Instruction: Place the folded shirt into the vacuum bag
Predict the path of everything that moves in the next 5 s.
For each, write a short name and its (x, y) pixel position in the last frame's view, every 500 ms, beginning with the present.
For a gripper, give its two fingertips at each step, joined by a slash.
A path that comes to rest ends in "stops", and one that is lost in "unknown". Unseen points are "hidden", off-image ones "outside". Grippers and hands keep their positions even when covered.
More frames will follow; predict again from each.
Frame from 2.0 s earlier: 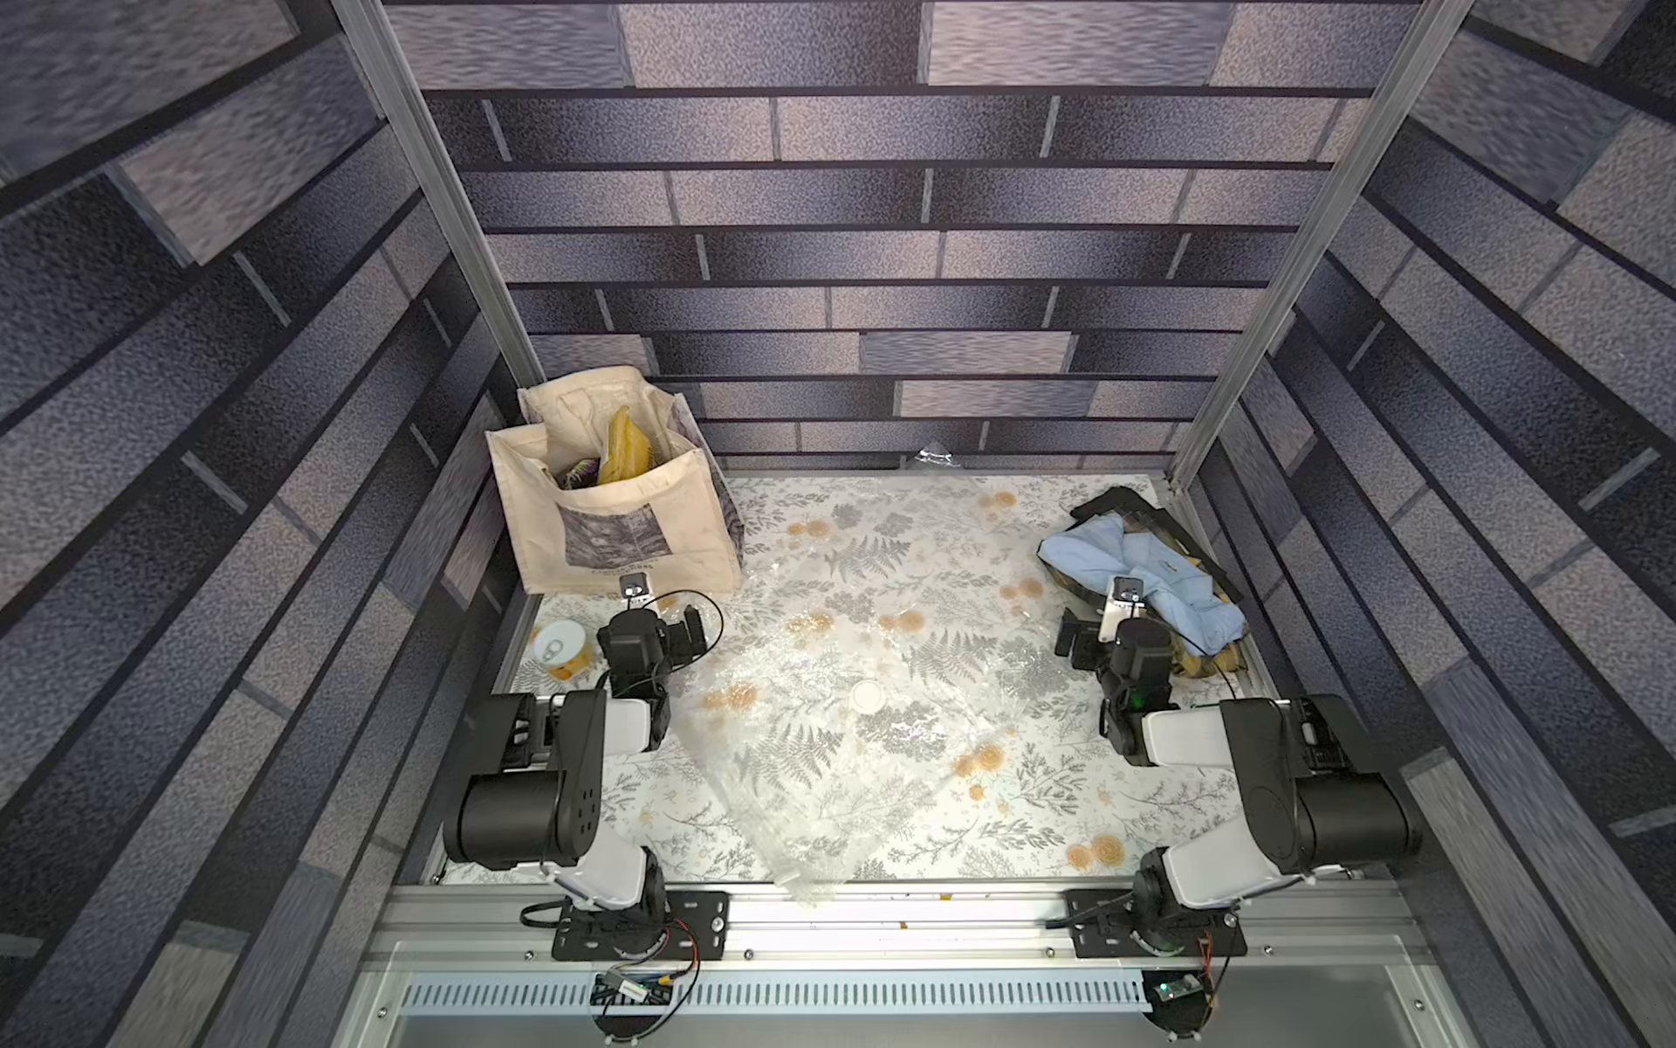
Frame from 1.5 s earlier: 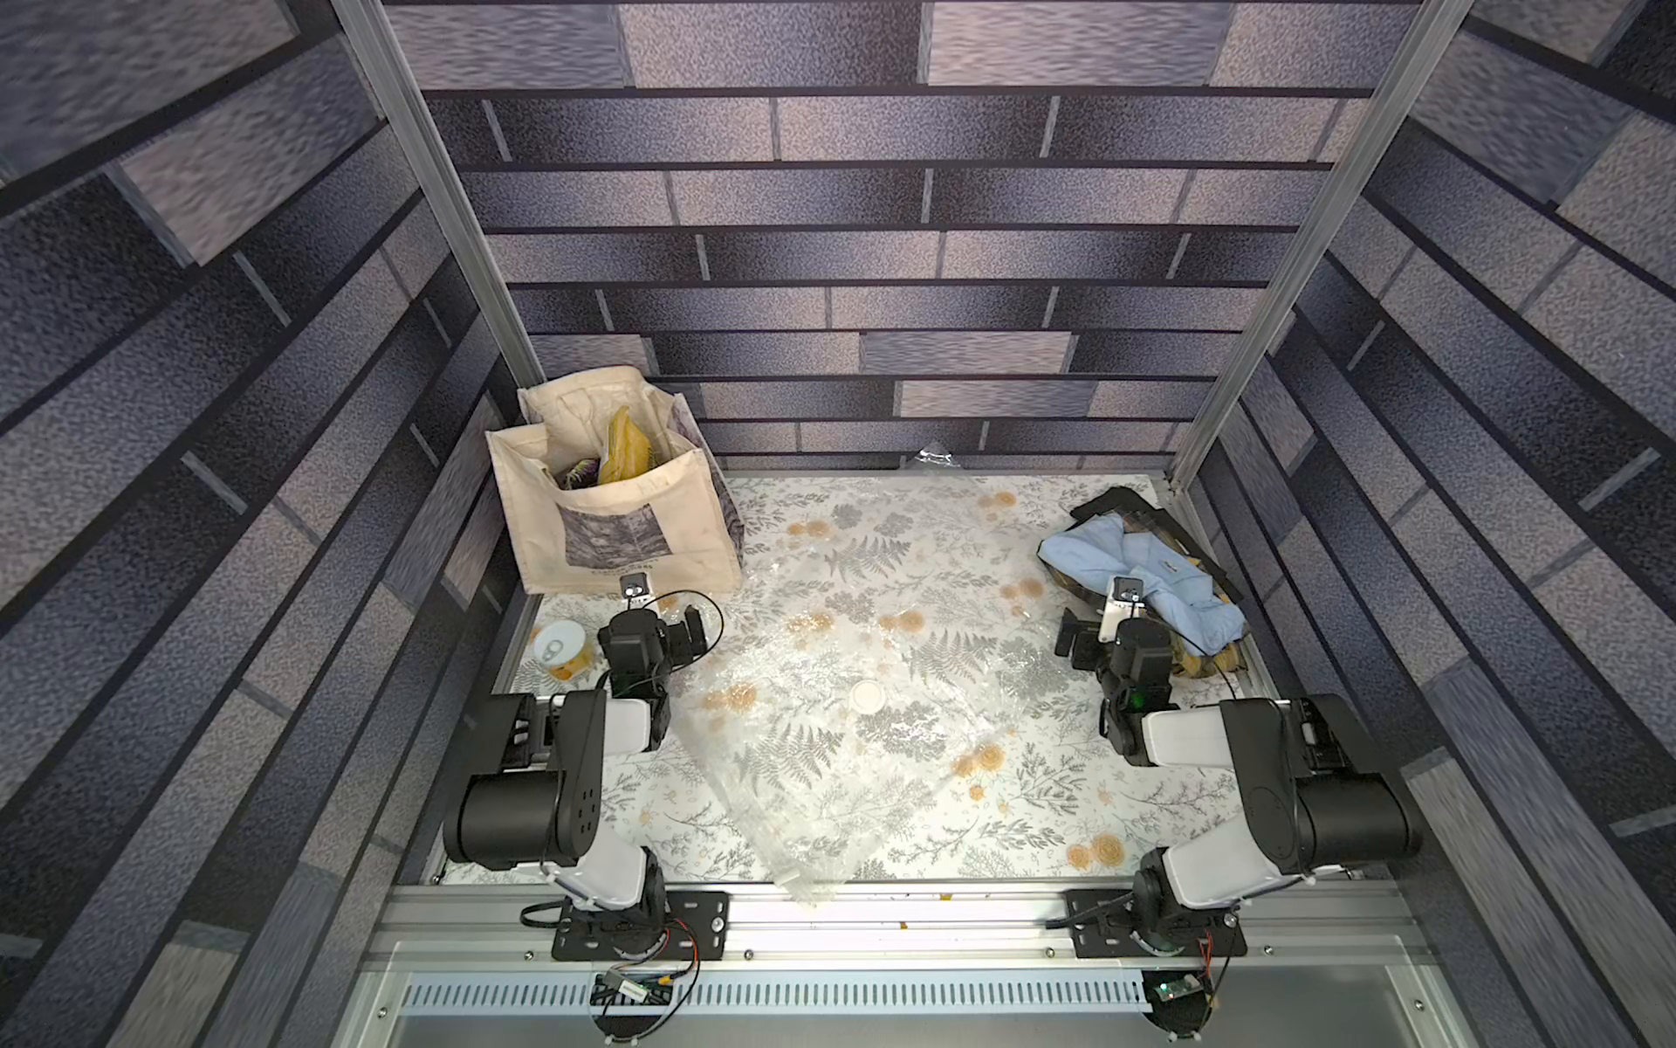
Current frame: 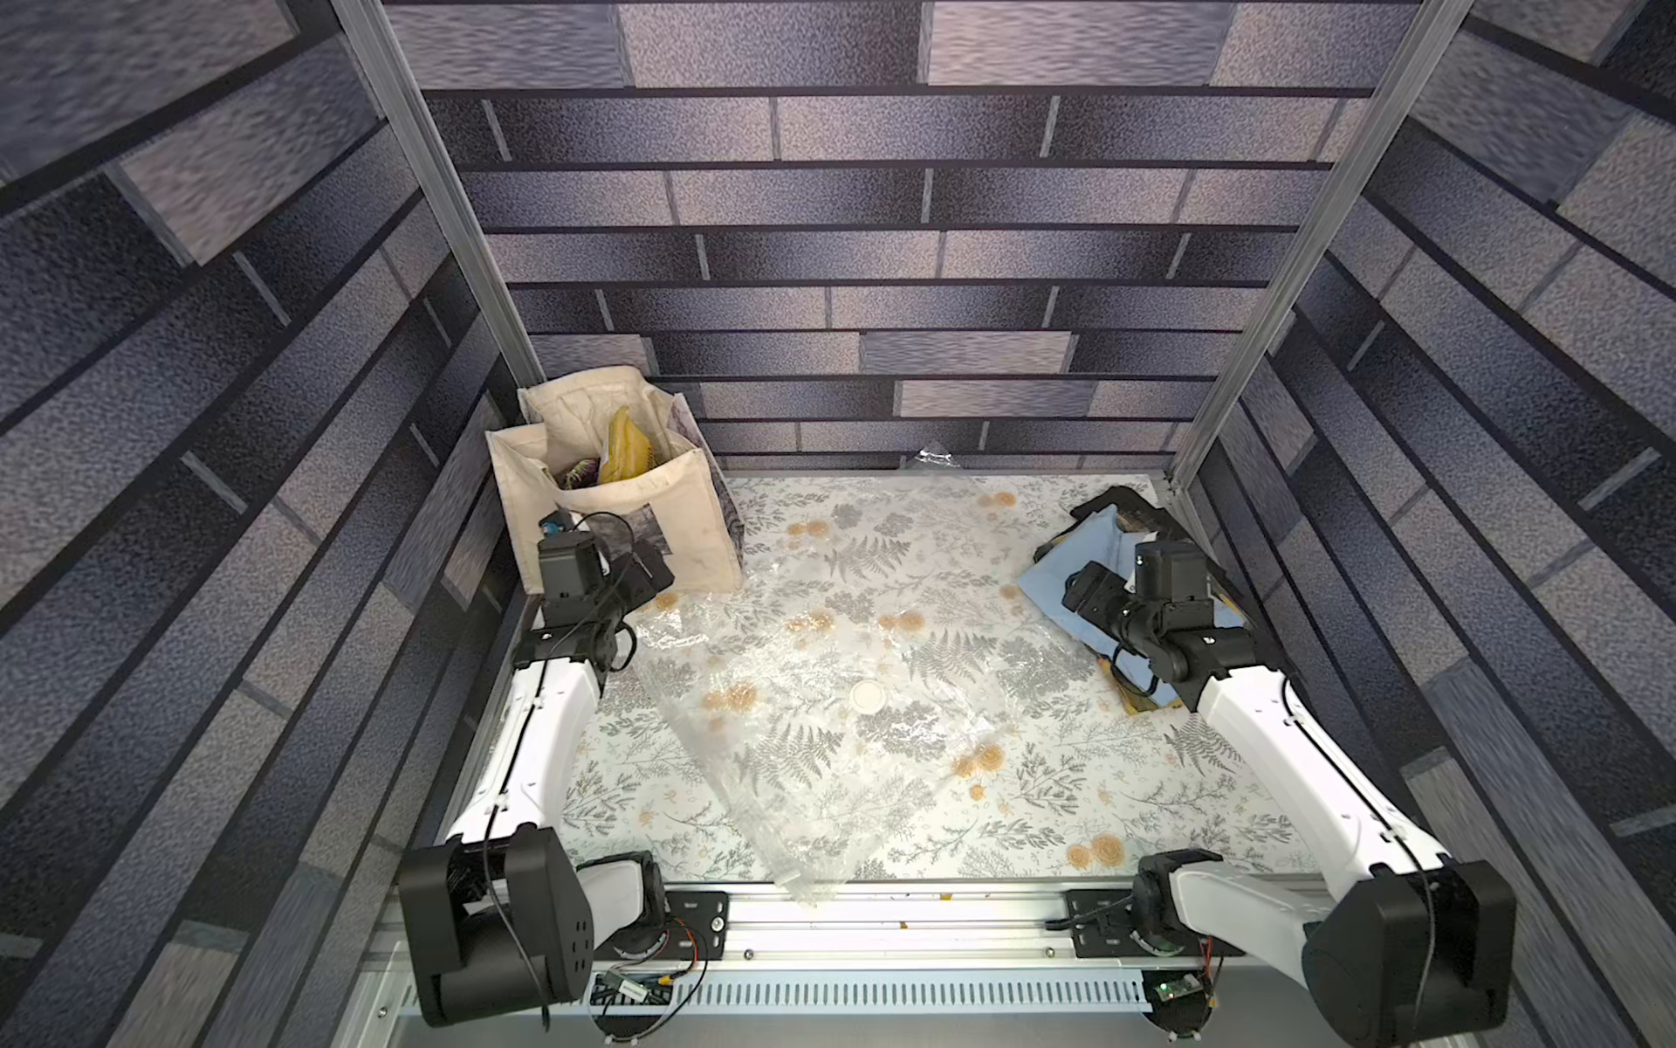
robot's left gripper: (602, 584)/(658, 551) (604, 588)/(664, 555) (705, 592)/(770, 578) (777, 693)/(835, 691) (783, 733)/(839, 729) (754, 676)/(811, 660) (691, 660)/(743, 634) (713, 674)/(755, 655) (745, 665)/(746, 665) (710, 673)/(729, 665) (750, 620)/(798, 614)
robot's right gripper: (1068, 578)/(1115, 608) (1013, 686)/(1065, 720) (1012, 676)/(1051, 711) (969, 634)/(970, 634) (944, 583)/(945, 583) (993, 550)/(995, 548) (976, 548)/(1017, 528) (1013, 654)/(1048, 664) (1013, 665)/(1026, 669) (965, 653)/(977, 655) (1047, 582)/(1104, 602)

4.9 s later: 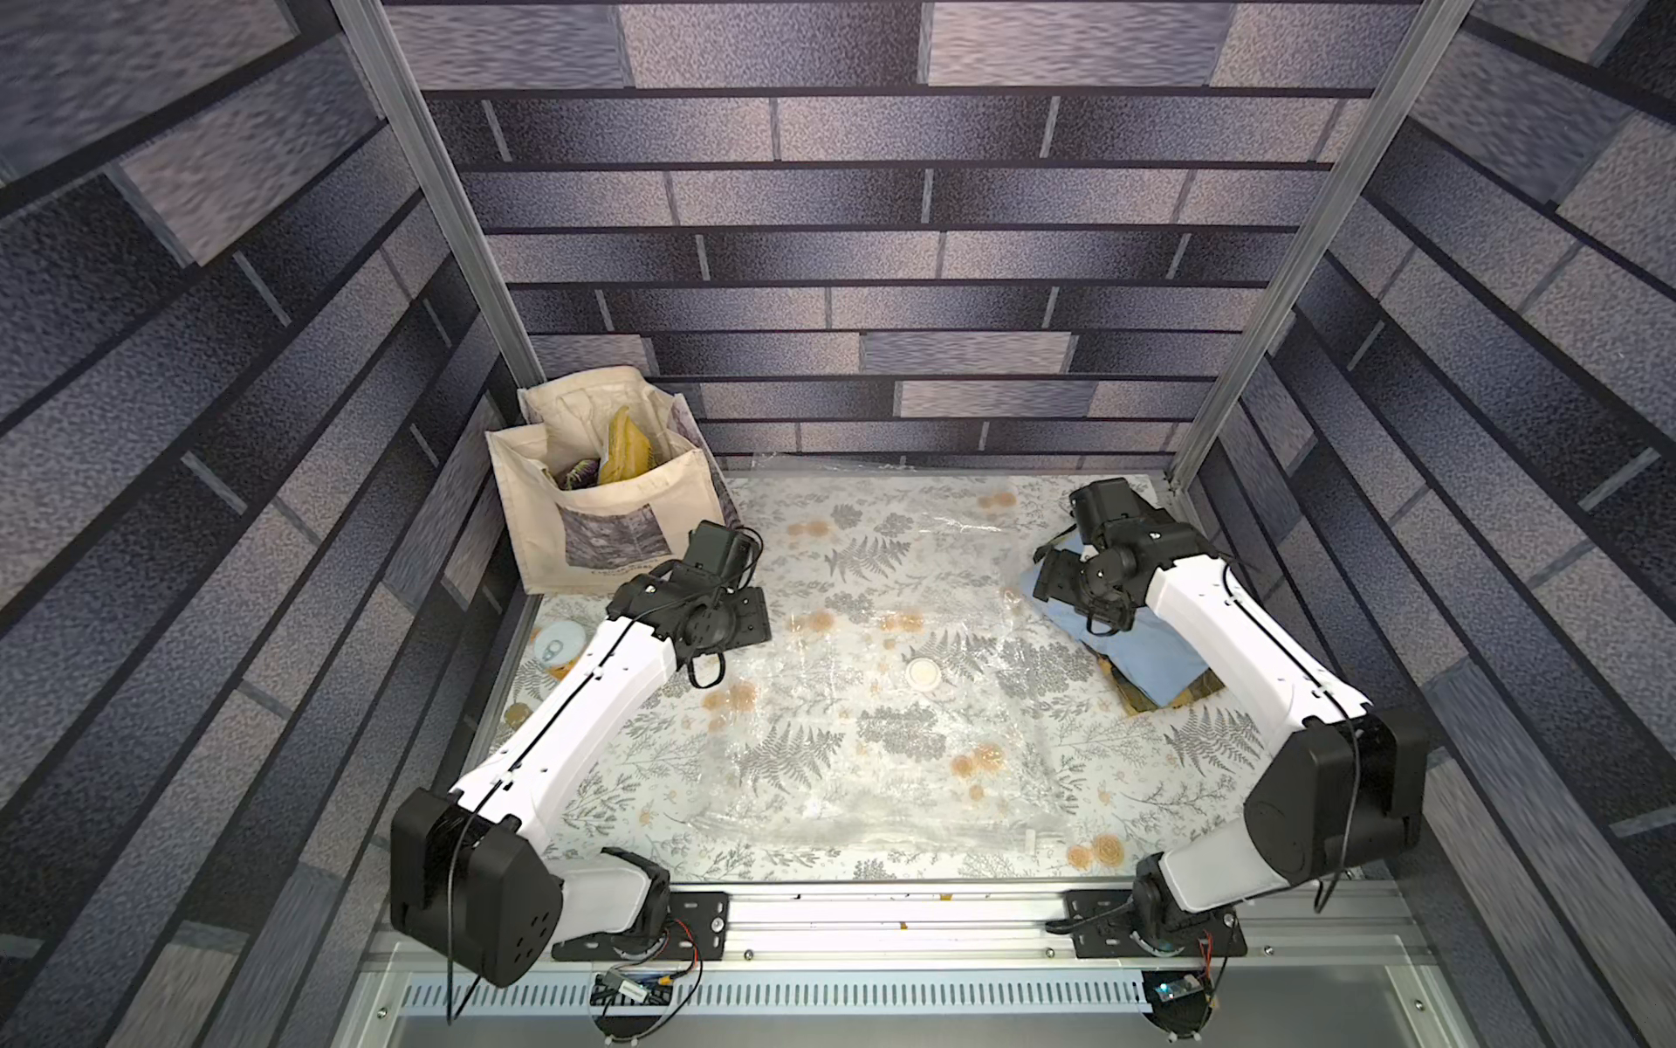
light blue folded shirt: (1121, 613) (1102, 592) (1111, 599) (1119, 605) (1100, 621) (990, 667) (949, 676) (924, 680) (919, 673) (906, 660) (908, 662)
robot's left gripper: (711, 633)/(758, 623) (834, 638)/(879, 637) (827, 644)/(871, 640) (806, 643)/(849, 636) (814, 649)/(856, 643) (788, 661)/(827, 649) (744, 628)/(794, 608) (821, 632)/(864, 628) (841, 621)/(841, 621) (807, 623)/(840, 616) (873, 642)/(903, 641)
robot's right gripper: (1039, 591)/(1091, 610) (1020, 529)/(1076, 547) (1030, 569)/(1062, 578) (1051, 574)/(1052, 575) (1031, 572)/(1033, 572) (884, 651)/(886, 651) (819, 693)/(858, 685) (985, 691)/(1023, 709) (998, 682)/(1008, 687) (986, 678)/(1022, 701) (976, 687)/(998, 705)

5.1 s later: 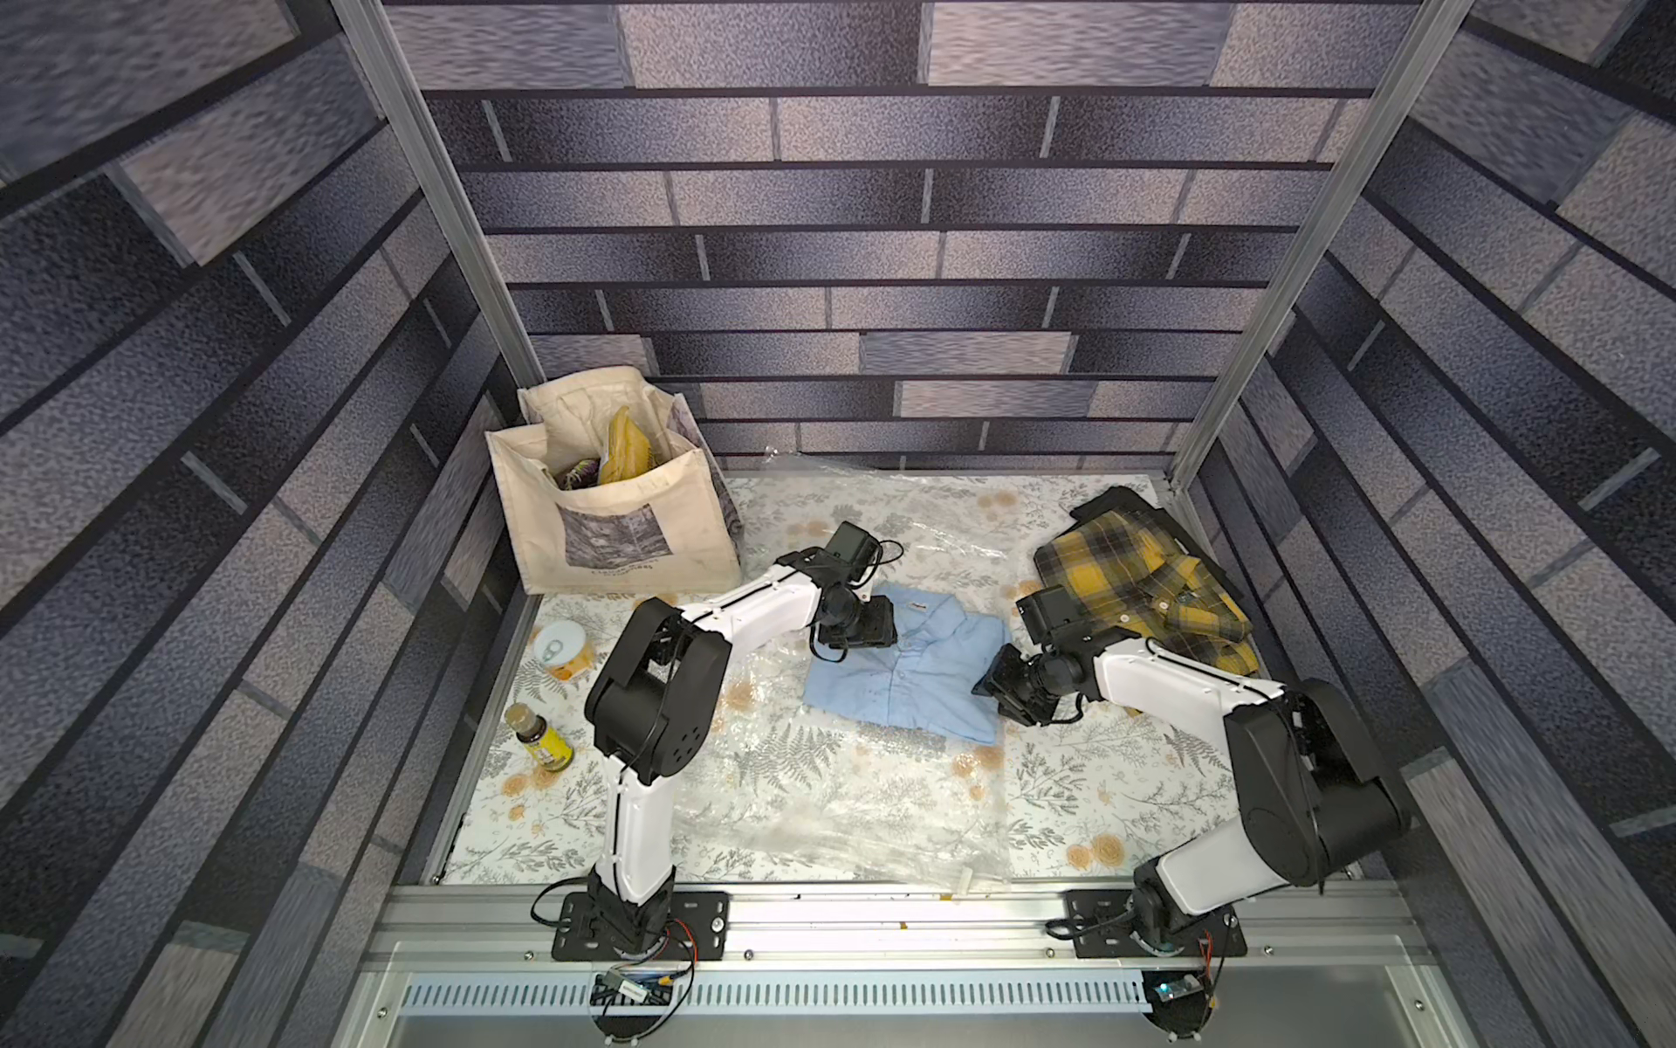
light blue folded shirt: (909, 663) (910, 662) (916, 659) (919, 656) (919, 651) (904, 652) (895, 653) (890, 658) (894, 661) (913, 653) (932, 616)
robot's left gripper: (867, 641)/(896, 640) (866, 646)/(892, 644) (883, 651)/(910, 649) (926, 656)/(948, 651) (874, 646)/(895, 638) (887, 658)/(908, 650) (843, 677)/(860, 669) (847, 674)/(862, 668) (778, 651)/(796, 640) (767, 663)/(789, 652) (734, 658)/(771, 639)
robot's right gripper: (975, 690)/(995, 707) (967, 675)/(991, 695) (983, 660)/(987, 661) (985, 640)/(988, 640) (983, 630)/(986, 630) (923, 629)/(926, 628) (912, 626)/(916, 626) (879, 655)/(883, 655) (846, 669)/(894, 661) (900, 662)/(906, 658) (980, 599)/(987, 599)

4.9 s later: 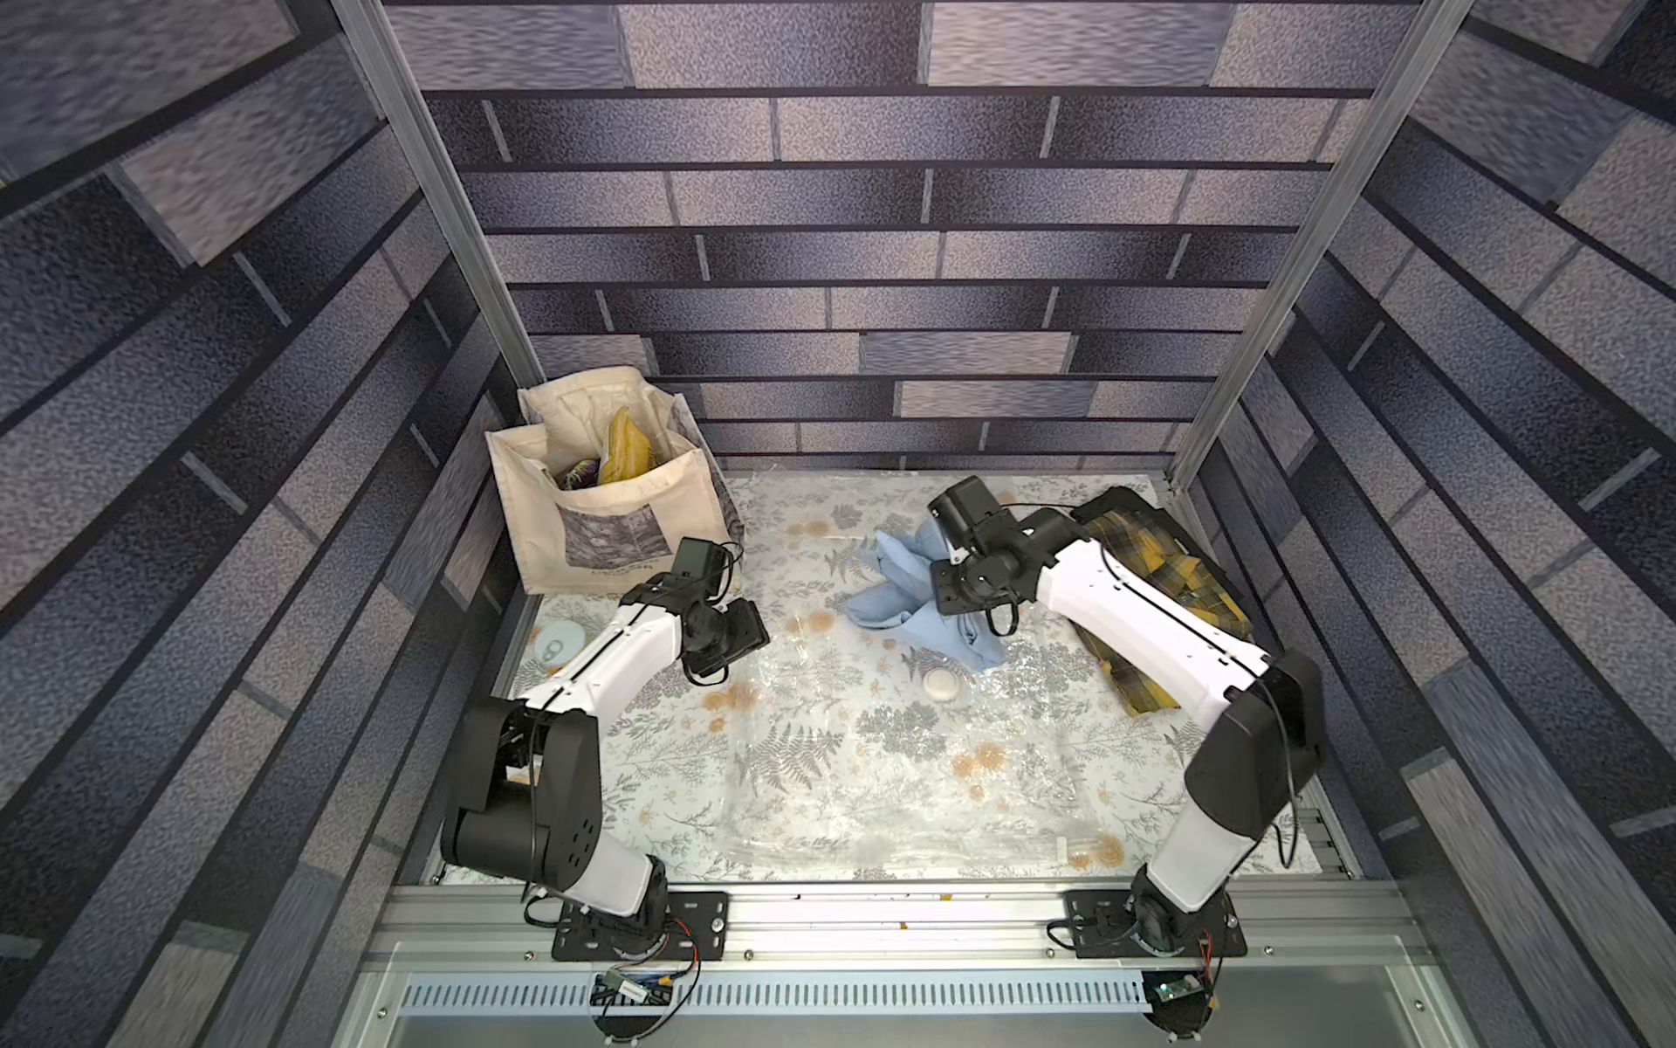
light blue folded shirt: (924, 597) (951, 666) (956, 671) (955, 671) (953, 653) (974, 675) (963, 629) (950, 595) (963, 642) (975, 638) (979, 619)
robot's left gripper: (733, 657)/(768, 639) (754, 664)/(792, 650) (757, 663)/(794, 649) (754, 665)/(791, 651) (751, 667)/(788, 653) (760, 674)/(799, 662) (791, 667)/(835, 664) (879, 712)/(926, 764) (907, 760)/(929, 833) (897, 745)/(912, 806) (847, 741)/(860, 775)
robot's right gripper: (949, 596)/(955, 595) (954, 665)/(960, 665) (905, 675)/(962, 677) (934, 679)/(952, 675) (943, 660)/(951, 659) (977, 683)/(985, 682) (947, 628)/(954, 626) (948, 607)/(956, 607) (966, 664)/(974, 665) (970, 641)/(978, 641) (972, 619)/(980, 619)

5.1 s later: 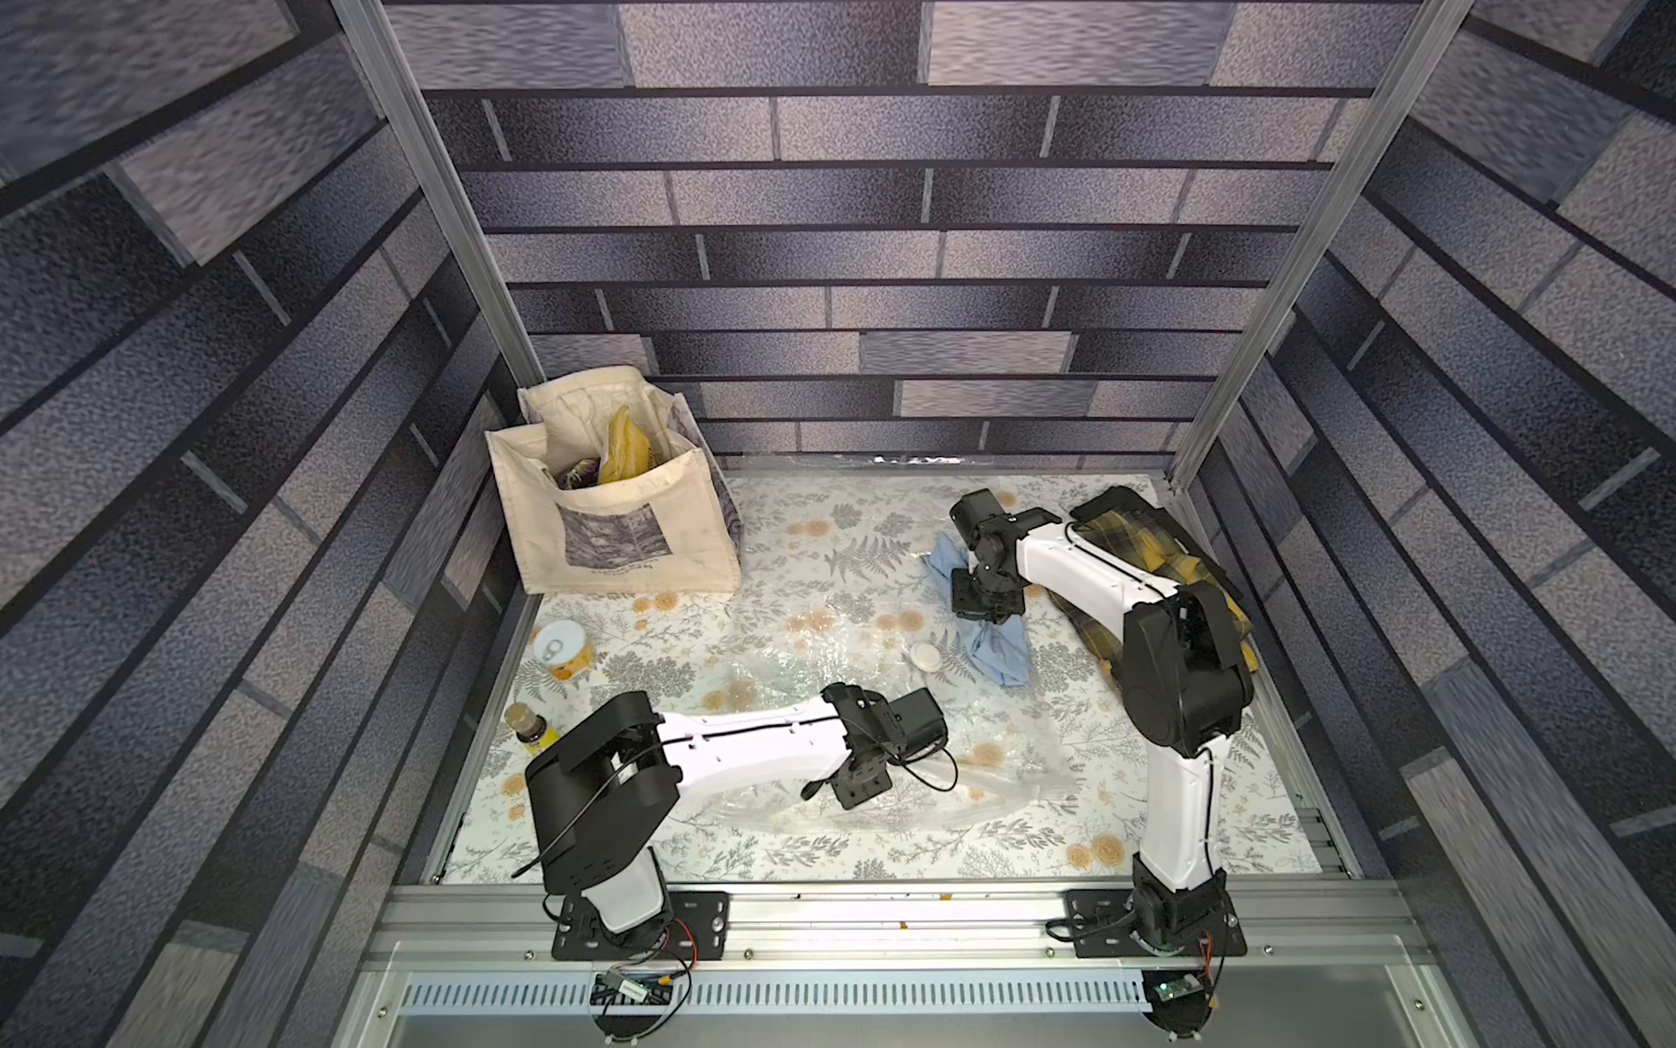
light blue folded shirt: (979, 616) (969, 665) (958, 613) (1006, 604) (994, 656) (975, 711) (966, 721) (938, 731) (925, 727) (915, 720) (894, 718)
clear plastic vacuum bag: (880, 637) (880, 634) (876, 617) (875, 610) stops
robot's left gripper: (841, 749)/(851, 774) (903, 759)/(904, 759) (921, 714)/(922, 715) (925, 694)/(926, 694) (914, 634)/(915, 634) (913, 633)/(914, 634) (928, 599)/(930, 599) (934, 601)/(936, 601) (933, 605)/(934, 605) (918, 594)/(921, 595) (918, 612)/(920, 612)
robot's right gripper: (971, 615)/(978, 616) (975, 680)/(983, 681) (949, 622)/(957, 623) (1015, 559)/(1024, 560) (985, 703)/(993, 702) (974, 732)/(982, 731) (976, 749)/(984, 747) (923, 721)/(931, 720) (928, 741)/(936, 739) (914, 714)/(923, 713) (898, 721)/(951, 715)

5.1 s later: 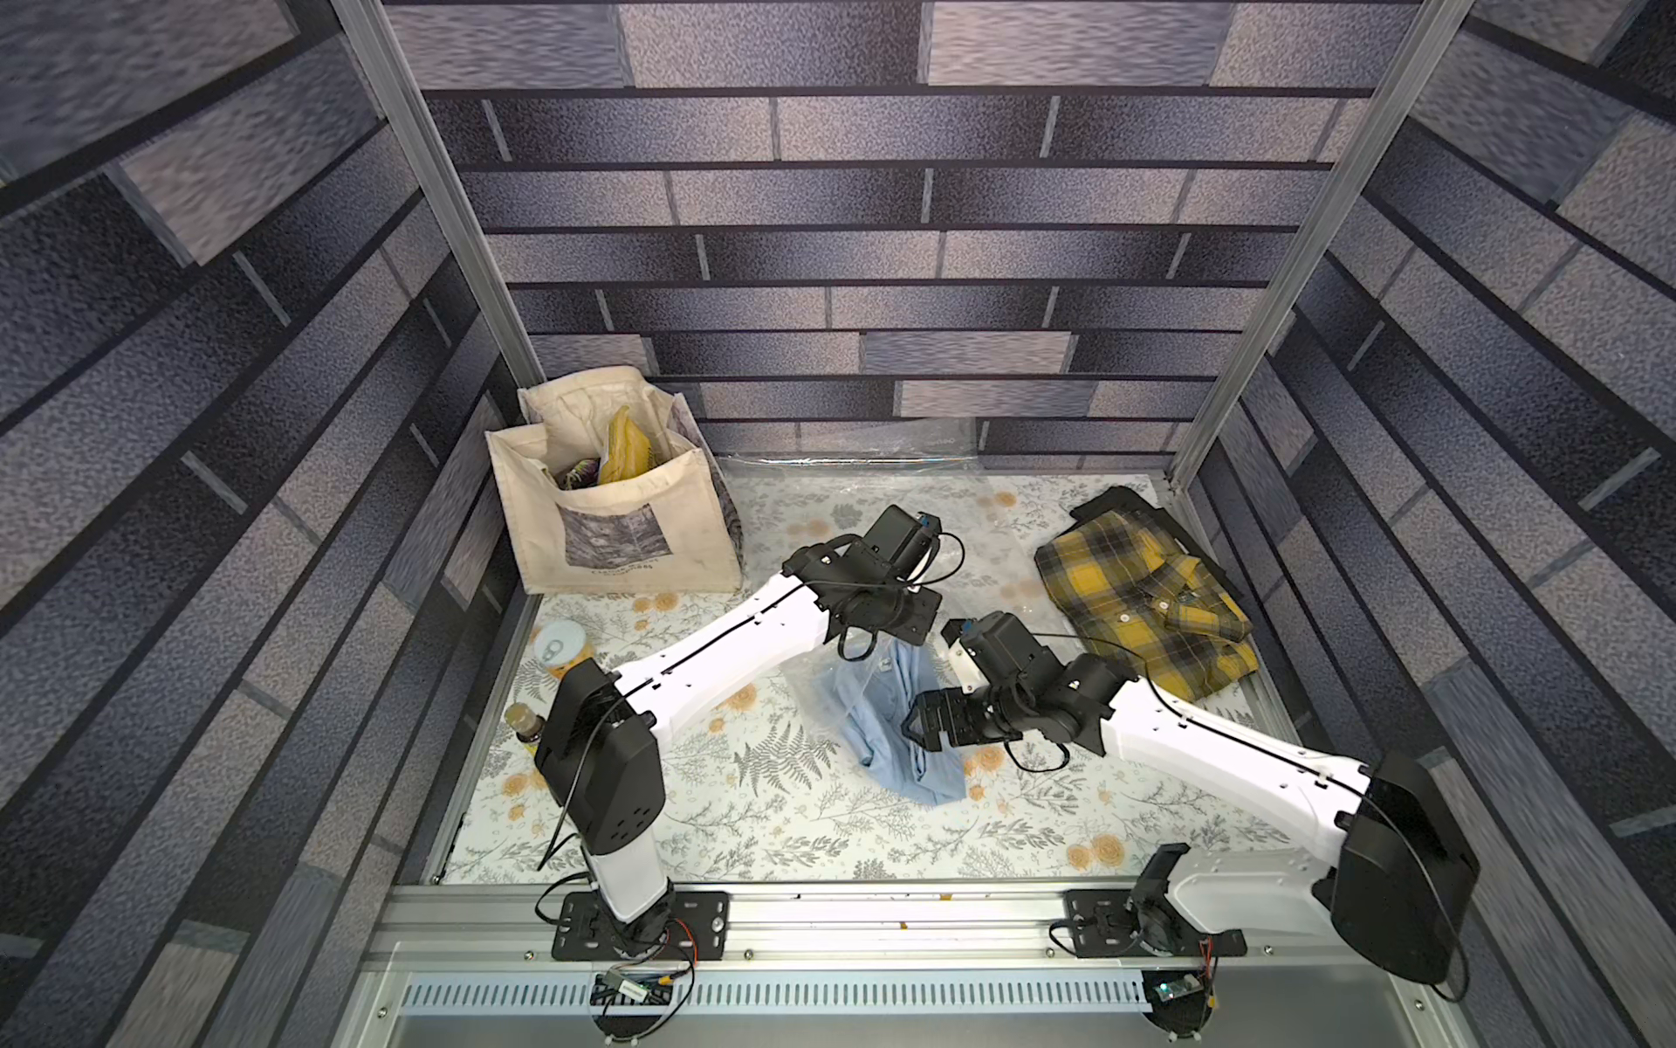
light blue folded shirt: (890, 718) (898, 714) (911, 713) (923, 714) (923, 704) (922, 683) (924, 675) (923, 667) (915, 649) (902, 630) (890, 618)
robot's left gripper: (918, 612)/(920, 613) (920, 611)/(922, 612) (921, 620)/(925, 621) (926, 627)/(931, 630) (948, 621)/(952, 623) (962, 627)/(966, 629) (959, 628)/(963, 630) (960, 631)/(965, 633) (971, 644)/(975, 646) (973, 633)/(978, 635) (975, 628)/(980, 630)
robot's right gripper: (904, 729)/(958, 723) (925, 747)/(978, 735) (1001, 725)/(1018, 727) (1001, 743)/(1046, 761) (985, 758)/(991, 763) (982, 684)/(987, 688) (936, 693)/(976, 726) (944, 716)/(954, 727) (936, 676)/(937, 677) (920, 641)/(921, 643) (912, 626)/(913, 628)

